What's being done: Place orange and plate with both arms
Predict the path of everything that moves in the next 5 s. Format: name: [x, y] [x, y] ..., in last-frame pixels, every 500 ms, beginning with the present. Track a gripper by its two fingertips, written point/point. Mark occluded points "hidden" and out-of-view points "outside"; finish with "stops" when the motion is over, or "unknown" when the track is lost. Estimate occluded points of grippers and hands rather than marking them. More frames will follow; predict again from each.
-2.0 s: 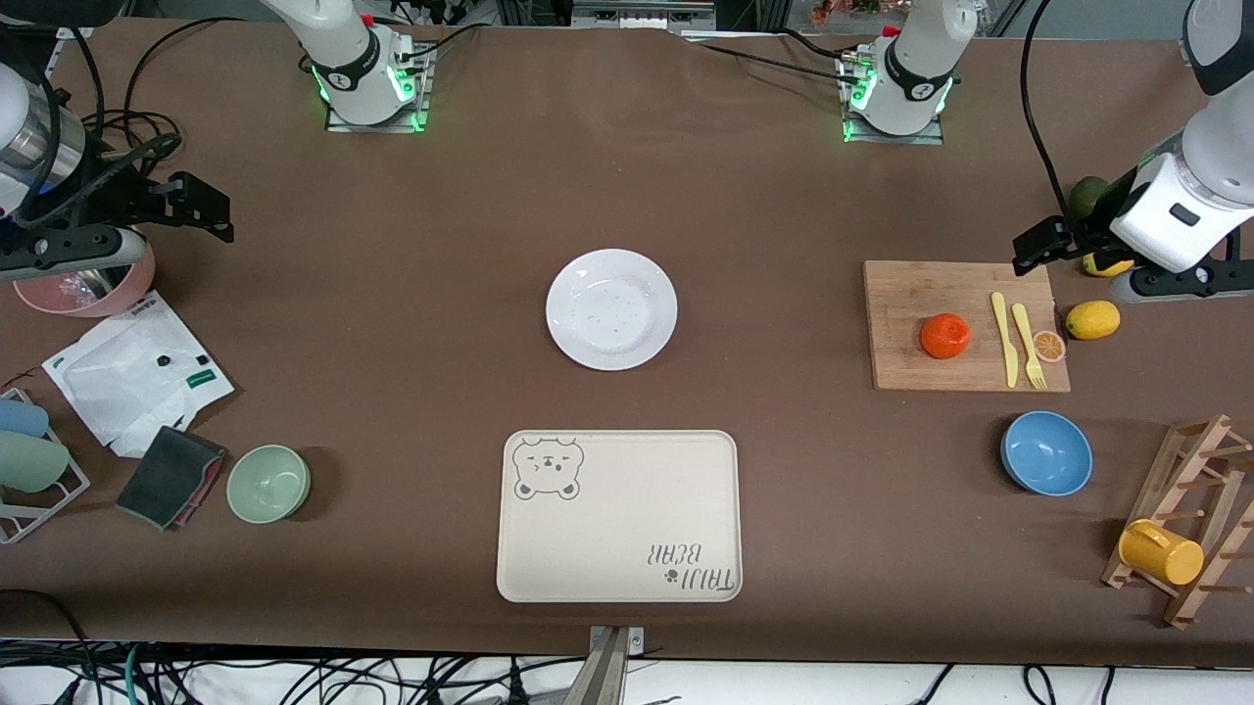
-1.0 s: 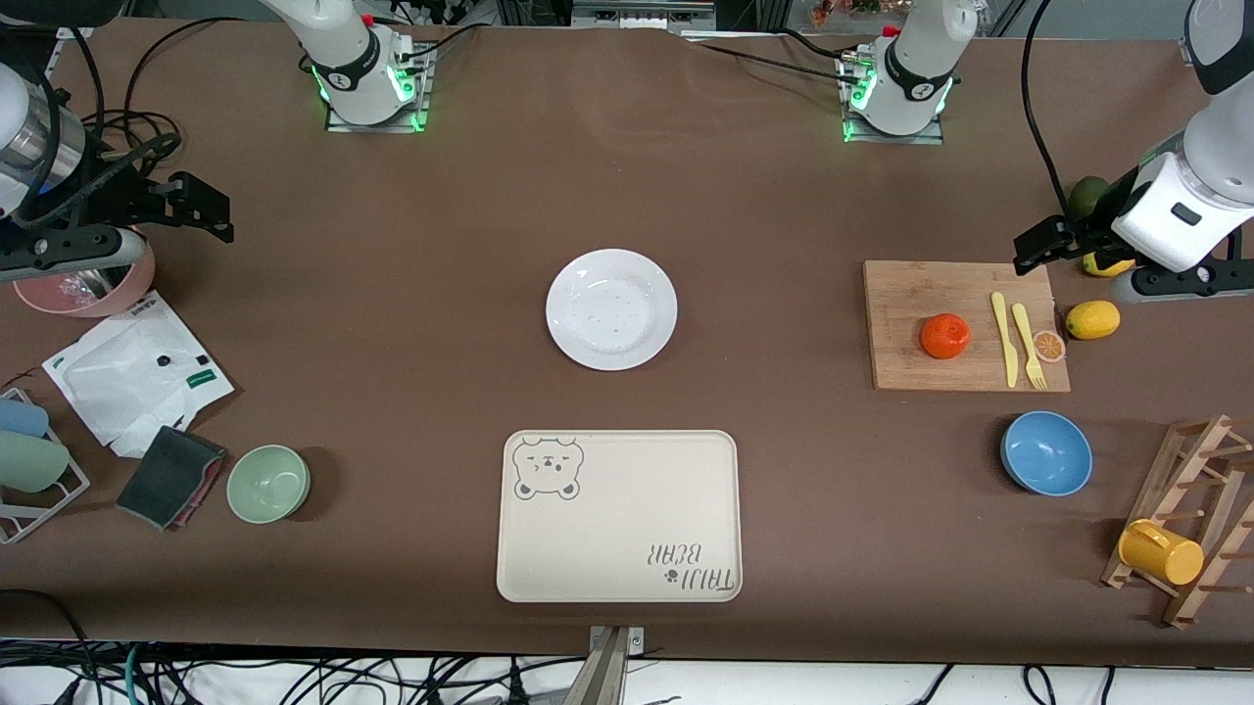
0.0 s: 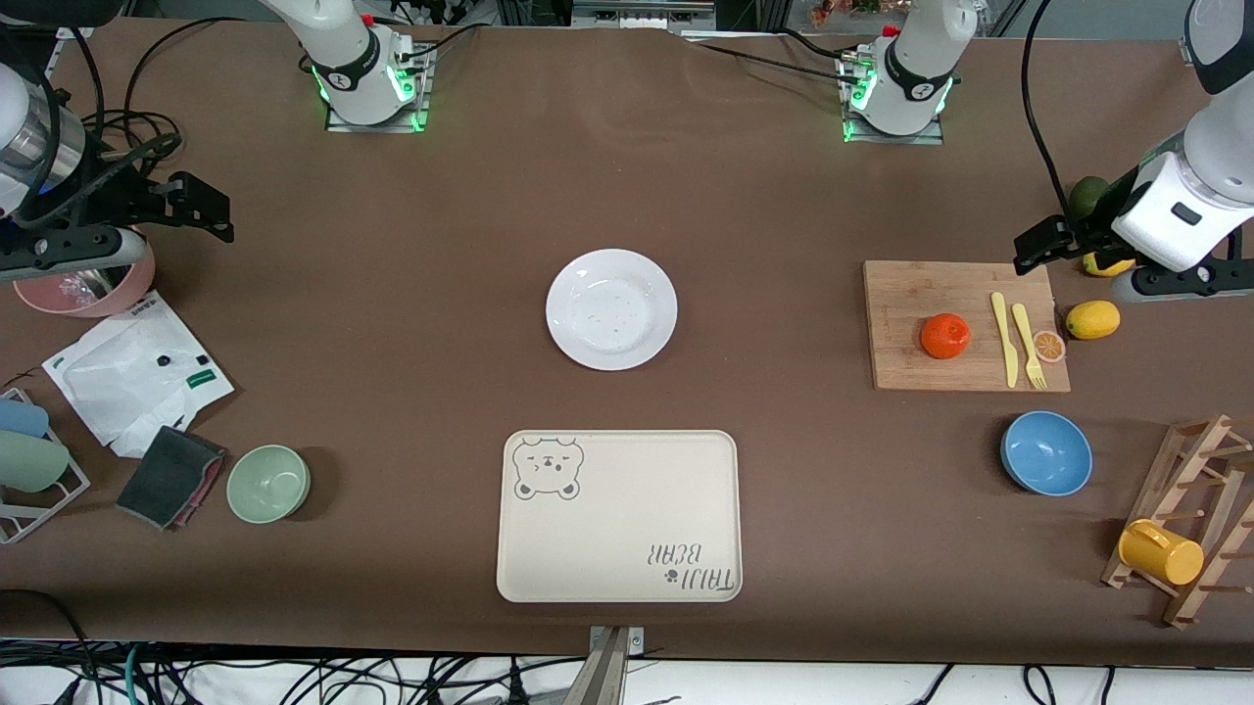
orange: [944, 335] [944, 335] [944, 335] [944, 335] [944, 335] [944, 335] [944, 335] [944, 335] [944, 336] [932, 336] [852, 326]
robot's left gripper: [1020, 266]/[1094, 261] [1020, 266]/[1094, 261] [1020, 265]/[1094, 260] [1019, 264]/[1093, 259] [1002, 260]/[1072, 251] [980, 299]/[1044, 294] [948, 345]/[1002, 344] [923, 344]/[973, 343] [917, 338]/[964, 337] [916, 338]/[957, 338] [826, 331]/[870, 323]

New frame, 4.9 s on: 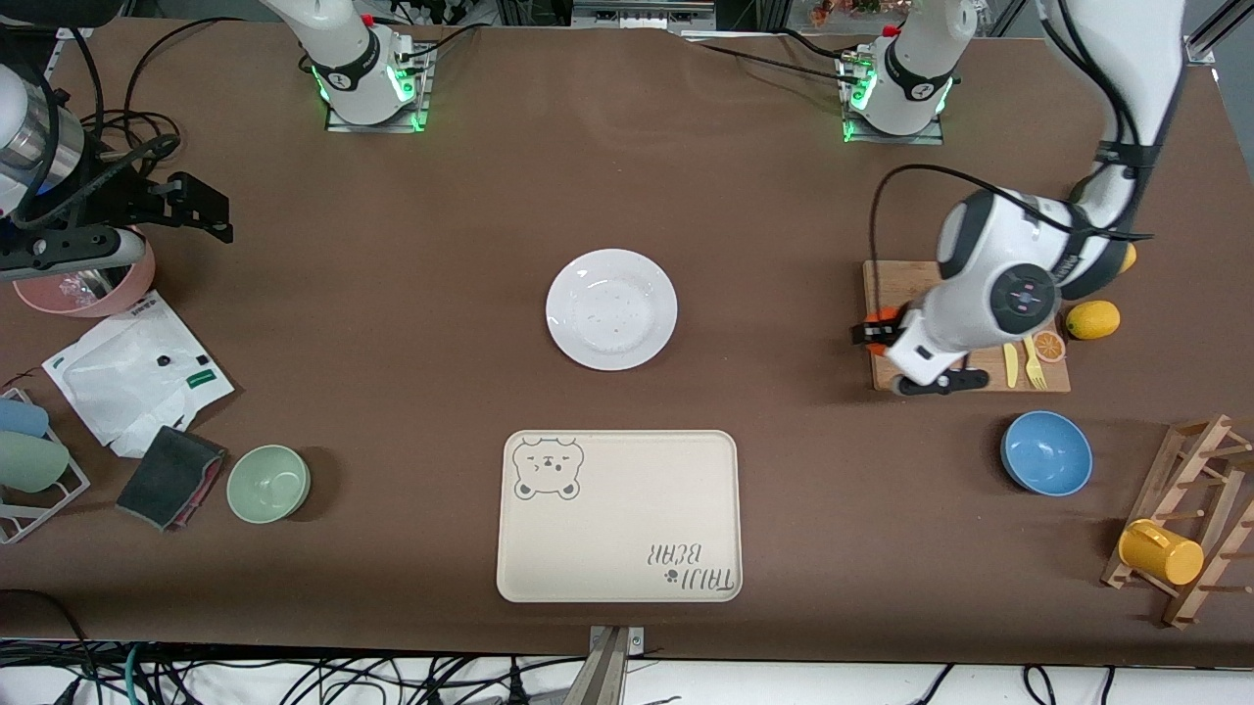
orange: [890, 331] [725, 308] [684, 312] [642, 316] [617, 317] stops
robot's left gripper: [858, 335]/[902, 331] [706, 314]/[747, 299] [603, 314]/[641, 299] [594, 327]/[639, 307] [638, 329]/[687, 304] [735, 341]/[792, 317] [882, 340]/[953, 334] [1040, 303]/[1117, 309] [1070, 277]/[1153, 282] [1057, 234]/[1136, 239] [1060, 240]/[1141, 246]
robot's right gripper: [150, 245]/[229, 234] [149, 245]/[229, 234] [149, 245]/[228, 235] [147, 246]/[226, 236] [148, 247]/[227, 237] [145, 246]/[224, 237] [159, 241]/[237, 231] [233, 276]/[302, 262] [355, 307]/[409, 292] [464, 299]/[506, 290] [495, 301]/[531, 295]

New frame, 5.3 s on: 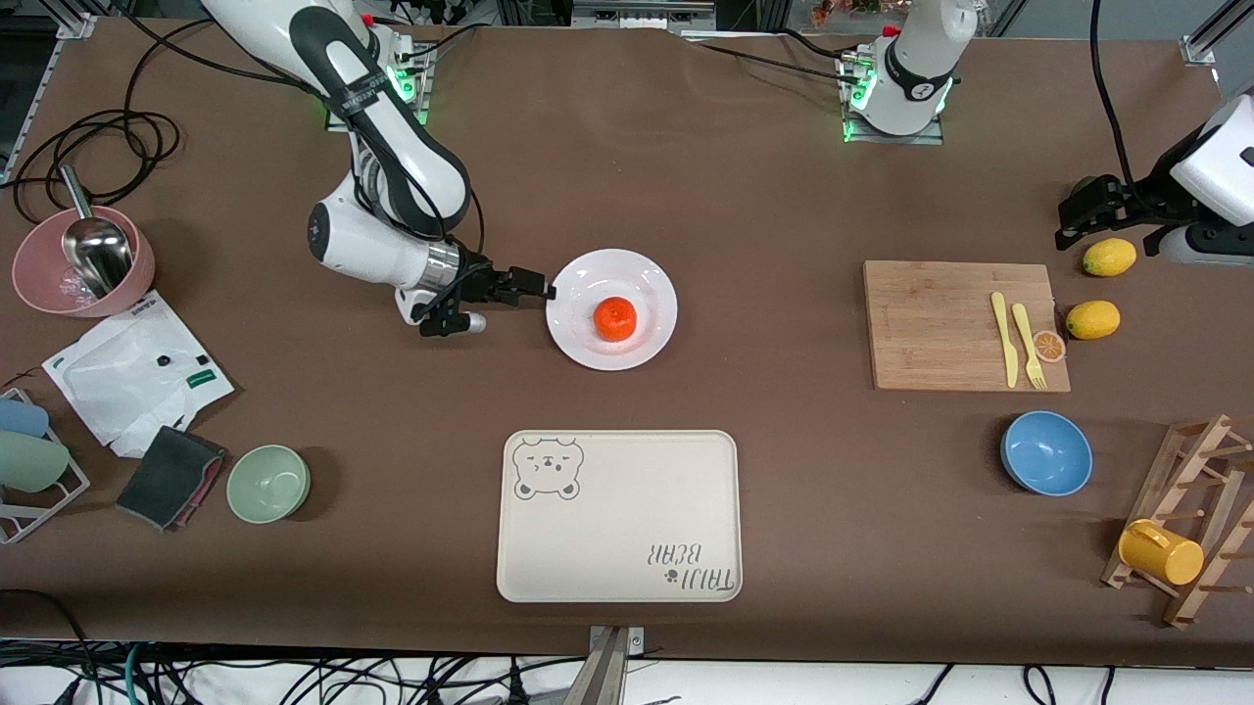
orange: [615, 319] [615, 319] [615, 319] [615, 319] [615, 319] [615, 319] [618, 321] [623, 345] [632, 390] [647, 465] [650, 516]
white plate: [611, 309] [611, 309] [611, 309] [611, 309] [611, 309] [611, 309] [614, 312] [618, 334] [624, 376] [640, 450] [645, 498]
robot's right gripper: [518, 299]/[553, 293] [524, 301]/[556, 295] [531, 301]/[558, 297] [548, 299]/[570, 295] [552, 299]/[568, 296] [555, 299]/[565, 297] [561, 301]/[564, 300] [565, 311]/[568, 310] [569, 354]/[571, 354] [589, 424]/[591, 424] [592, 475]/[593, 475]

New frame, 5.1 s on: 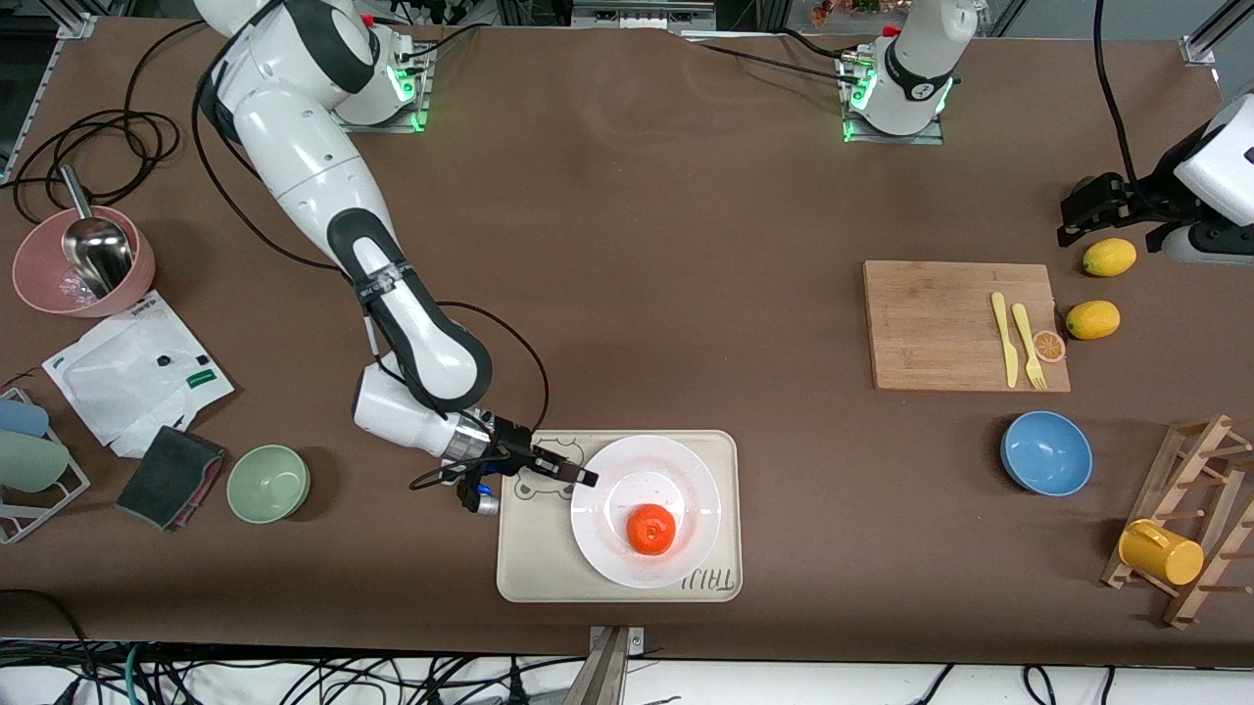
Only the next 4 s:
robot's left gripper: [1063, 238]/[1145, 243] [1043, 249]/[1121, 255] [1020, 252]/[1098, 261] [1027, 229]/[1108, 237] [1034, 256]/[1115, 263] [1024, 279]/[1104, 287] [1028, 279]/[1108, 286] stops
robot's right gripper: [595, 477]/[596, 478] [605, 473]/[606, 474] [599, 472]/[605, 474] [555, 466]/[580, 464] [512, 435]/[553, 424] [395, 379]/[446, 360] [268, 288]/[332, 265] [204, 259]/[277, 240] [173, 254]/[250, 237]

